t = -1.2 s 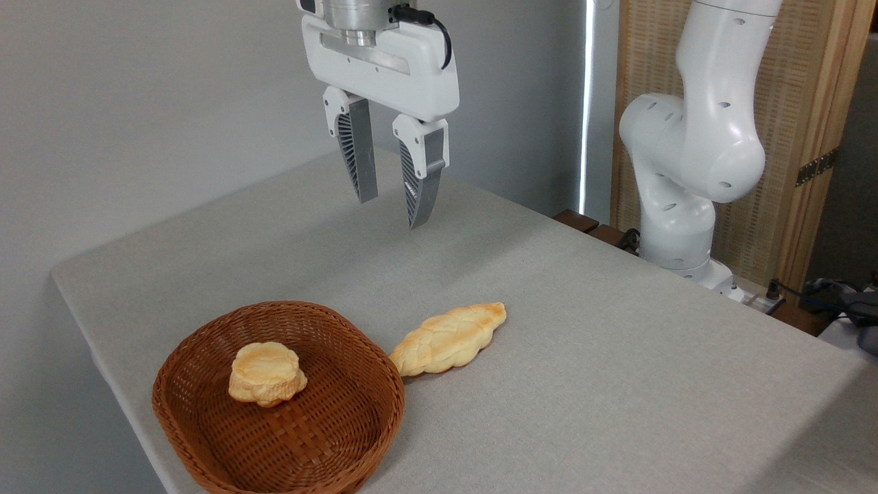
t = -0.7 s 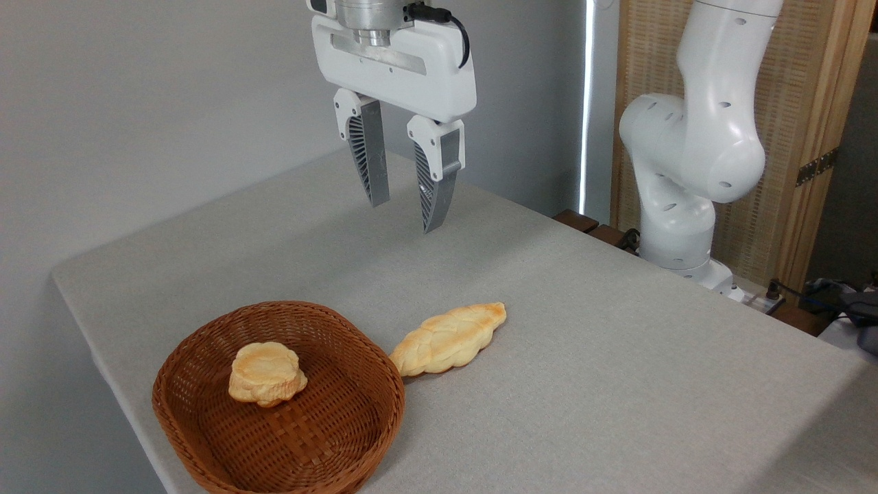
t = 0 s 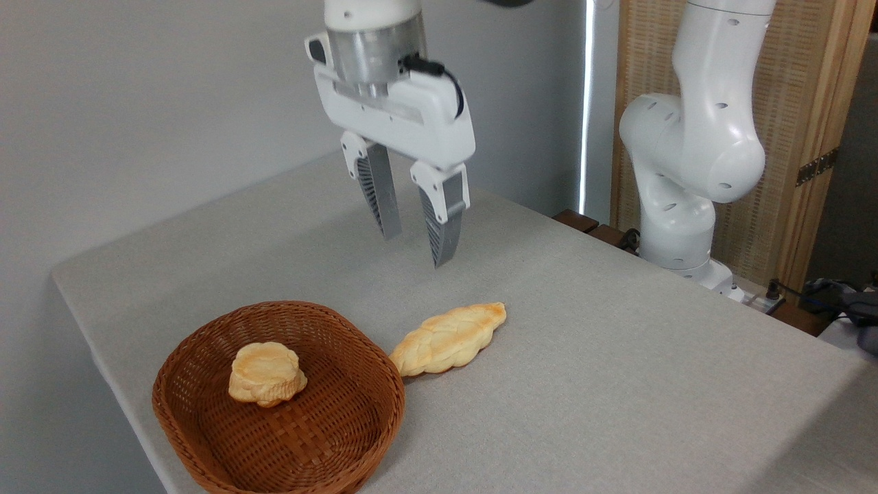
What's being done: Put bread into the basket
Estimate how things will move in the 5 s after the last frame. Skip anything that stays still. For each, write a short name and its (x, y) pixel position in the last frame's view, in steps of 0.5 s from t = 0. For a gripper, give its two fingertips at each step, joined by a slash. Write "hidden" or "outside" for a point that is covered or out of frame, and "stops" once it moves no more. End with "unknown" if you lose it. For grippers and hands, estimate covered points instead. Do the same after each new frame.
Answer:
long braided bread: (449, 339) (449, 339) (449, 339) (451, 340) (453, 342) (455, 343) (454, 342) (451, 339) (457, 301) (385, 316) (313, 332)
white gripper with gray fingers: (392, 237)/(442, 265) (414, 276)/(457, 309) (417, 305)/(454, 342) (425, 325)/(457, 358) (426, 330)/(457, 365) (430, 334)/(459, 368) (432, 337)/(454, 362) (432, 336)/(449, 354) (440, 298)/(457, 314) (372, 311)/(386, 330) (303, 324)/(315, 345)

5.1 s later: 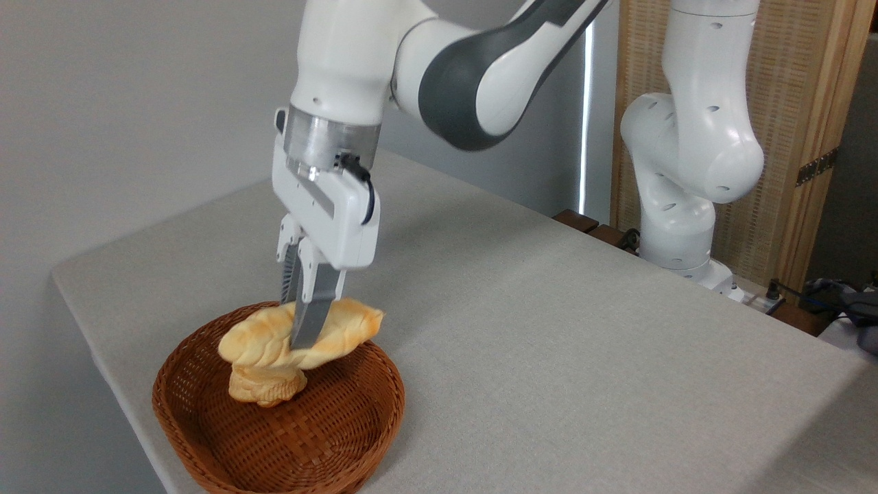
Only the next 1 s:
long braided bread: (299, 335) (290, 391) (289, 402)
white gripper with gray fingers: (289, 327)/(300, 349) (275, 351)/(298, 384) (272, 339)/(312, 377)

